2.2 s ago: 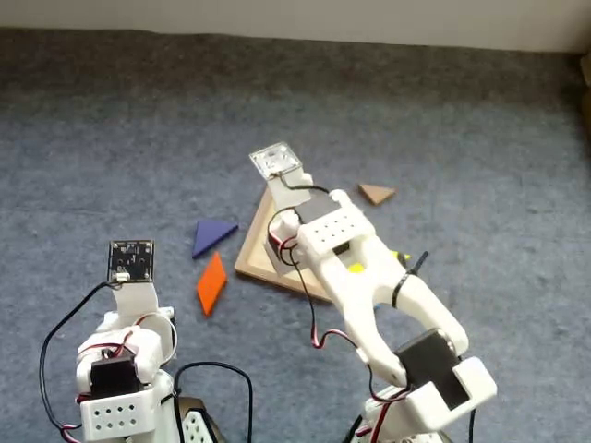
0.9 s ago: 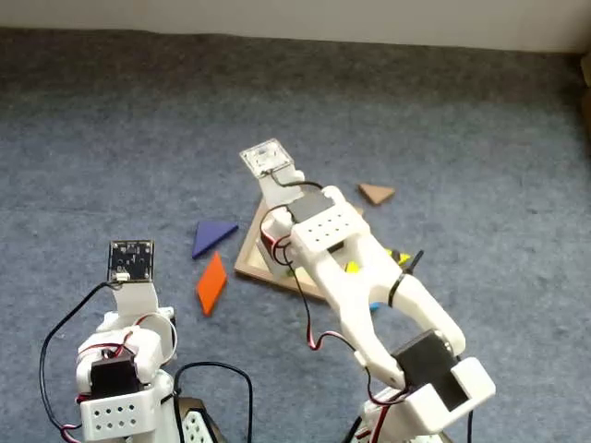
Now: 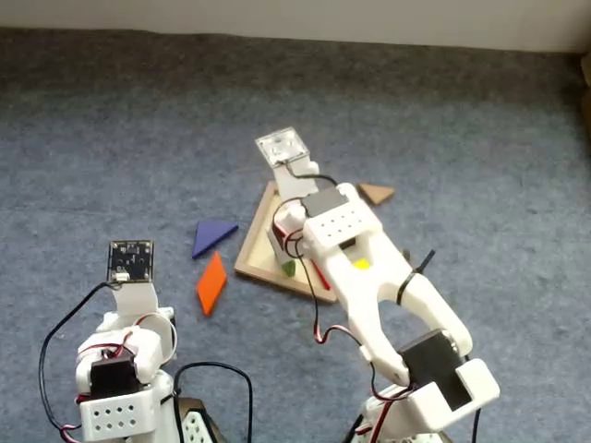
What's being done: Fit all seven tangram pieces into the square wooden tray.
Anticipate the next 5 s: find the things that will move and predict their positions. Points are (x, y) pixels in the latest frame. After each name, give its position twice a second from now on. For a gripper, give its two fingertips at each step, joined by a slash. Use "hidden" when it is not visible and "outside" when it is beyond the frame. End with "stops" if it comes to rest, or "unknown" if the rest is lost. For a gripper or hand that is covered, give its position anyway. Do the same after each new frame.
right gripper: (300, 251)/(307, 247) (319, 249)/(327, 246) (303, 254)/(311, 251) (287, 259)/(295, 256) (286, 251)/(293, 247) (282, 244)/(290, 240) (286, 249)/(293, 246) (295, 248)/(302, 244) (270, 261)/(277, 256) (274, 269)/(281, 264) (291, 268)/(298, 264)

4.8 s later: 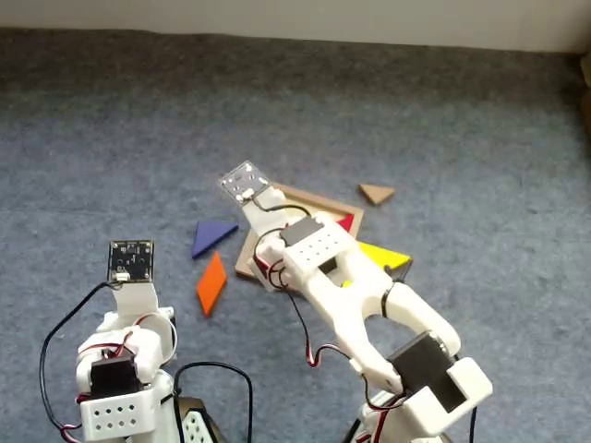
right gripper: (283, 273)/(290, 269) (303, 261)/(310, 257) (300, 257)/(307, 254) (291, 256)/(298, 253) (288, 253)/(296, 249) (295, 246)/(303, 242) (302, 239)/(310, 235) (331, 242)/(338, 239) (354, 277)/(369, 273) (359, 294)/(385, 289) (357, 304)/(381, 299)

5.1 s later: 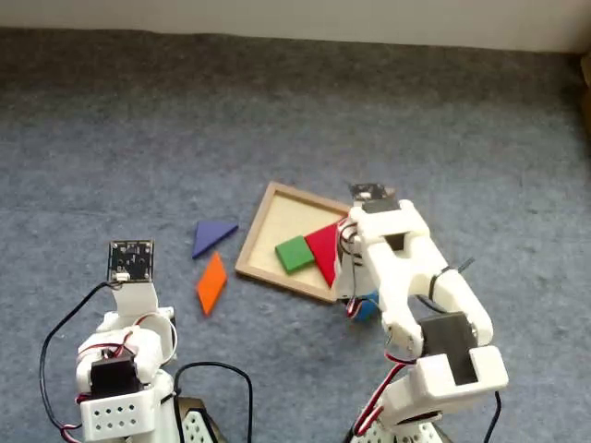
small light blue triangle piece: (367, 305) (363, 293) (356, 282) (335, 274) (327, 270) (328, 267) (329, 264) (331, 266) (337, 263) stops
right gripper: (356, 305)/(380, 301) (354, 294)/(374, 290) (349, 283)/(366, 279) (328, 274)/(345, 269) (320, 270)/(338, 264) (321, 266)/(338, 260) (322, 261)/(339, 254) (323, 263)/(340, 257) (329, 259)/(346, 253) (331, 257)/(348, 251) (341, 251)/(353, 246)

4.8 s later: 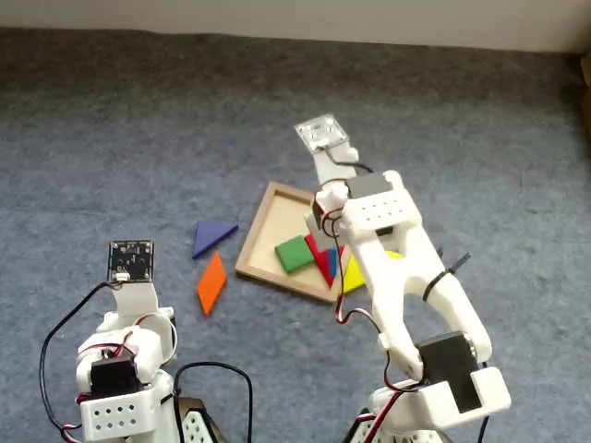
green square piece: (295, 254) (295, 254) (295, 254) (295, 254) (290, 255) (283, 256) stops
large red triangle piece: (330, 246) (330, 246) (330, 246) (330, 246) (323, 243) (317, 239) (317, 239) (317, 239) hidden hidden (316, 238)
small light blue triangle piece: (338, 261) (346, 268) (346, 268) (346, 268) (334, 268) (321, 265) (321, 265) (322, 265) hidden hidden (311, 276)
right gripper: (334, 245)/(349, 239) (350, 260)/(359, 257) (355, 257)/(363, 254) (368, 257)/(375, 255) (353, 264)/(361, 262) (339, 266)/(346, 263) (338, 264)/(345, 261) (336, 251)/(344, 248) (323, 276)/(331, 273) (318, 286)/(325, 282) (319, 269)/(326, 265)

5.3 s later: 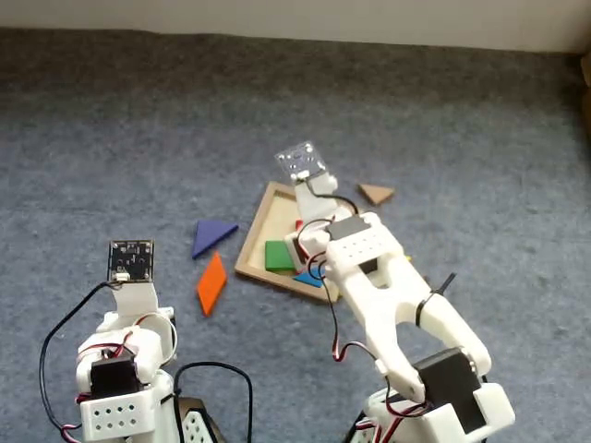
green square piece: (281, 256) (281, 256) (273, 254) (273, 254) (273, 254) (273, 253) (271, 252) (271, 252) (270, 251) (269, 246) (269, 241)
small light blue triangle piece: (311, 276) (311, 276) (311, 276) (311, 276) (311, 276) hidden hidden hidden (298, 268) (284, 268) hidden
right gripper: (317, 258)/(324, 254) (316, 256)/(323, 252) (314, 240)/(321, 236) (324, 249)/(331, 245) (326, 277)/(333, 273) (309, 287)/(316, 283) (295, 279)/(302, 275) (311, 263)/(319, 260) (328, 270)/(336, 266) (306, 275)/(314, 271) (295, 268)/(302, 263)

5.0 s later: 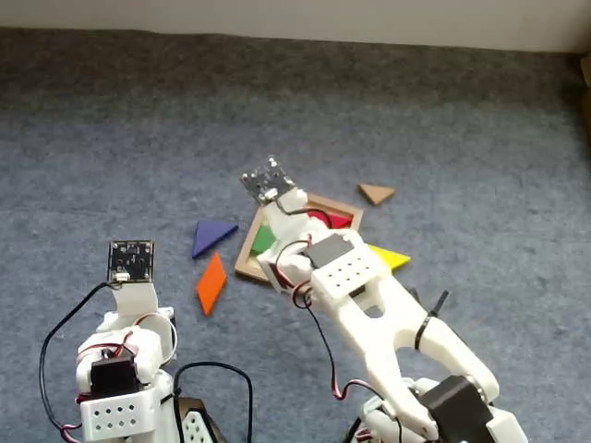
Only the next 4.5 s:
large red triangle piece: (314, 228) (313, 226) (313, 224) (313, 224) hidden (315, 227) (319, 234) (322, 241) (329, 246) (329, 246)
right gripper: (295, 268)/(302, 263) (294, 273)/(301, 268) (293, 273)/(300, 269) (291, 253)/(299, 248) (302, 235)/(309, 232) (316, 236)/(324, 233) (324, 246)/(331, 242) (332, 256)/(339, 252) (338, 257)/(345, 253) (320, 250)/(327, 247)

